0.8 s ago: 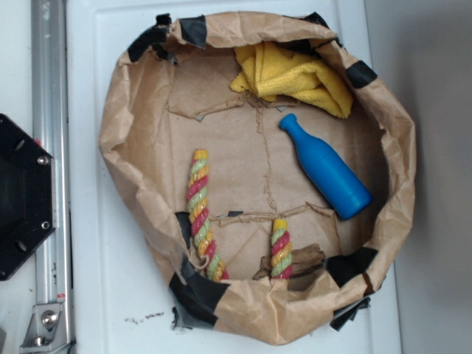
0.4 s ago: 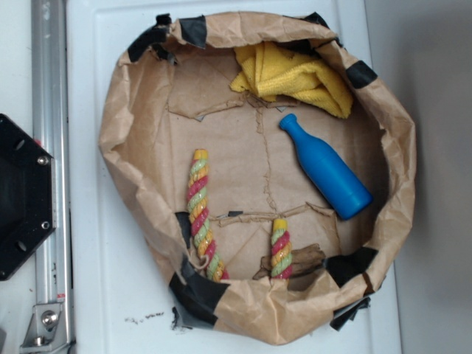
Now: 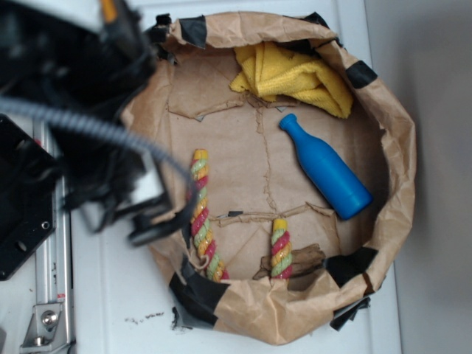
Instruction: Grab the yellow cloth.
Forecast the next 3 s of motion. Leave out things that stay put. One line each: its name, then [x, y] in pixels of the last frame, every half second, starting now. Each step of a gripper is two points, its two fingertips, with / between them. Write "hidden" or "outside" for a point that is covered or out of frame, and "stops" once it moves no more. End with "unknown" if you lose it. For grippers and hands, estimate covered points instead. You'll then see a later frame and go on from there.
yellow cloth: [293, 77] [293, 77] [296, 78] [301, 73] [299, 74] [291, 120] [286, 148]
blue plastic bottle: [328, 170] [328, 170] [344, 158] [355, 139] [348, 136] hidden hidden
black robot gripper: [114, 177]/[125, 88] [237, 167]/[224, 91] [335, 150]/[307, 83] [343, 114]/[320, 60] [327, 92]/[315, 66] [295, 137]/[288, 115] [277, 164]/[271, 144]

